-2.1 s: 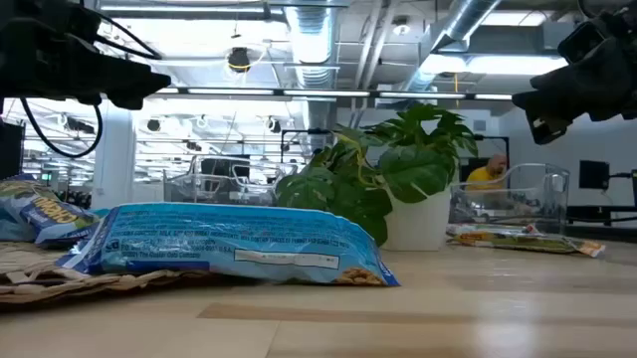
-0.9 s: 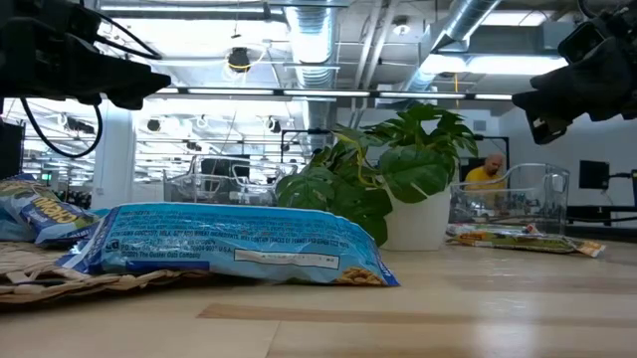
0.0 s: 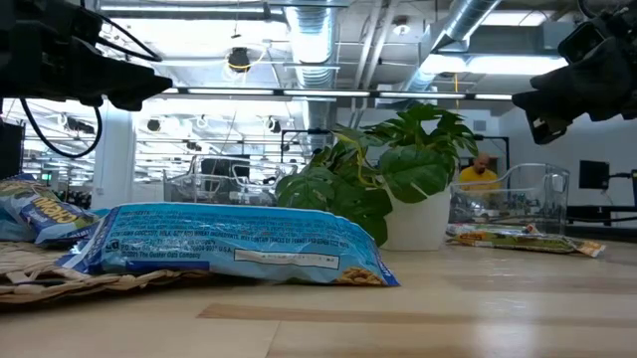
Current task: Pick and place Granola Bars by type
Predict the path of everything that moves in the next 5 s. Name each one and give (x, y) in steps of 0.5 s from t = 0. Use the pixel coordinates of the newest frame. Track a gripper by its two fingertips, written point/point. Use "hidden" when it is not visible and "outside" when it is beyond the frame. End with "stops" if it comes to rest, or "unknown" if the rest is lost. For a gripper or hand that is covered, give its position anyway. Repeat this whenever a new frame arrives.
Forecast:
red and green granola bar: hidden hidden hidden hidden hidden hidden hidden hidden hidden (247, 164) (226, 160)
robot's left gripper: (170, 83)/(154, 76) (171, 102)/(156, 85) (181, 134)/(166, 121) (240, 141)/(236, 130) (242, 197)/(246, 200) (241, 205)/(245, 209) (262, 223)/(268, 229) (260, 226)/(263, 230) (261, 218)/(262, 220) (238, 158)/(240, 158) (218, 120)/(221, 119)

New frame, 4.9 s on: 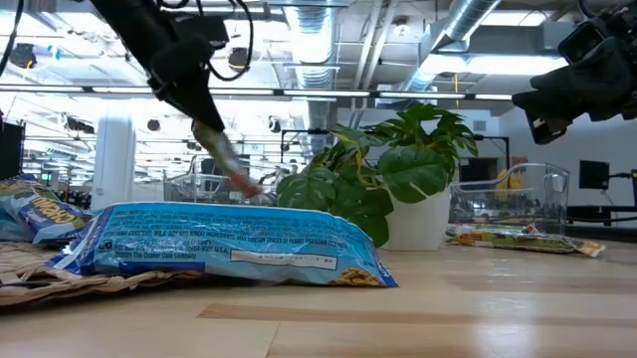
red and green granola bar: hidden hidden hidden hidden hidden hidden hidden (131, 197) (149, 153) (168, 109) (196, 134)
blue Quaker granola bar: (224, 245) (224, 245) (224, 245) (224, 245) (224, 245) (224, 245) (237, 245) stops
robot's left gripper: (218, 129)/(221, 129) (202, 120)/(202, 120) (125, 173)/(125, 173) (133, 185)/(146, 185) (122, 218)/(139, 217) (122, 228)/(135, 229) (140, 225)/(144, 226) (138, 195)/(142, 193) (144, 137)/(147, 131) (165, 101)/(167, 95) (194, 130)/(198, 129)

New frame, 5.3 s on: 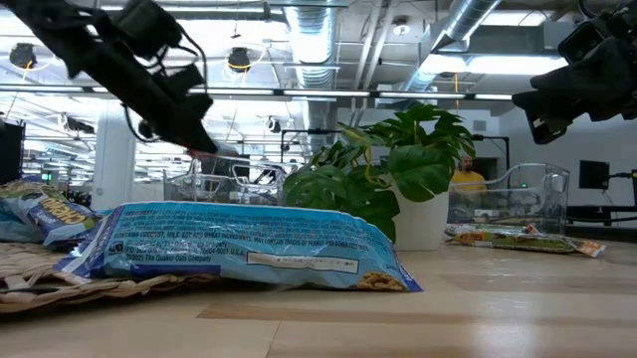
red and green granola bar: (215, 159) (218, 178) hidden hidden hidden hidden hidden hidden hidden hidden hidden
blue Chewy granola bar: (48, 212) (48, 212) (48, 212) (48, 212) (48, 212) (47, 212) (46, 213) (48, 216) (86, 154) (150, 74) (252, 20)
robot's left gripper: (212, 152)/(216, 152) (221, 168)/(225, 170) (229, 141)/(237, 140) (219, 60)/(202, 33) (112, 71)/(59, 21) (69, 135)/outside (68, 209)/outside (73, 215)/(34, 221) (71, 205)/(62, 206) (174, 52)/(169, 49) outside

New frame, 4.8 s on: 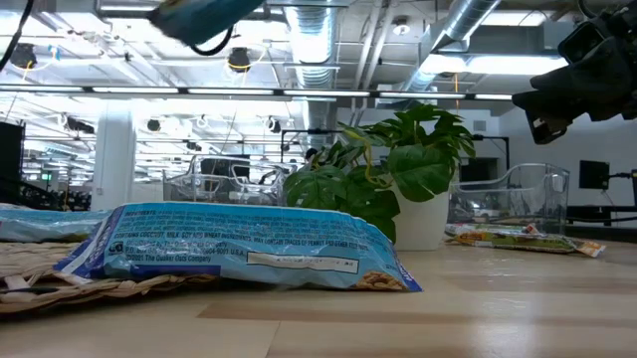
blue Chewy granola bar: (211, 10) (315, 35) (336, 50) (358, 65) (380, 80) (420, 88) hidden hidden (424, 123) (428, 92) (438, 74)
robot's left gripper: outside (320, 40)/(321, 38) (315, 80)/(316, 80) (336, 79)/(337, 78) (384, 78)/(385, 77) (421, 89)/(422, 89) (437, 102)/(438, 103) (424, 123)/(425, 124) (417, 117)/(418, 117) (428, 92)/(429, 90) (445, 67)/(447, 65)
robot's right gripper: (532, 88)/(516, 102) (532, 88)/(516, 101) (532, 88)/(516, 102) (532, 88)/(515, 102) (532, 88)/(516, 101) (532, 88)/(515, 101) (532, 88)/(516, 101) (532, 88)/(515, 102) (532, 88)/(516, 101) (533, 92)/(515, 98) (528, 30)/(512, 50)

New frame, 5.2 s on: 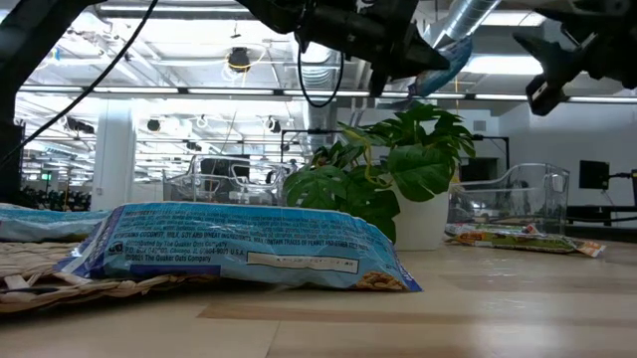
blue Chewy granola bar: (442, 69) (441, 70) (442, 69) (442, 70) (441, 72) (441, 74) (463, 131) (490, 167) (490, 185) (484, 201) (478, 218)
robot's left gripper: (446, 68)/(447, 66) (445, 69)/(447, 67) (445, 69)/(447, 66) (447, 64)/(449, 62) (449, 62)/(450, 60) (440, 74)/(447, 67) (417, 103)/(434, 90) (409, 117)/(425, 106) (408, 118)/(424, 108) (414, 115)/(428, 102) (414, 116)/(427, 103)
robot's right gripper: (531, 14)/(514, 36) (485, 76)/(486, 88) (474, 60)/(474, 81) (456, 43)/(456, 67) (441, 52)/(442, 63) (441, 69)/(442, 72) (457, 124)/(460, 125) (485, 158)/(488, 158) (484, 162)/(494, 163) (475, 160)/(493, 165) (450, 85)/(454, 107)

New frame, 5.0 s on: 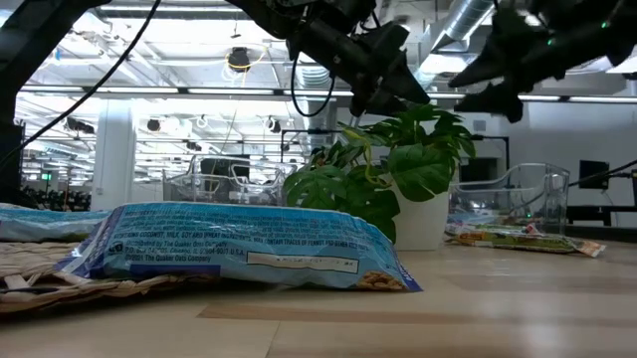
shiny wrapped granola bar: hidden hidden hidden hidden hidden hidden (619, 229) (537, 158) (401, 40) (364, 34) hidden
robot's left gripper: (414, 116)/(427, 103) (401, 93)/(413, 81) (340, 58)/(348, 41) (278, 82)/(281, 61) (266, 88)/(263, 66) stops
robot's right gripper: (450, 85)/(454, 107) (484, 64)/(485, 91) (531, 89)/(545, 125) (635, 99)/outside outside outside outside (515, 124)/(523, 137) (373, 13)/(375, 25) (369, 71)/(372, 76) (421, 140)/(426, 142)

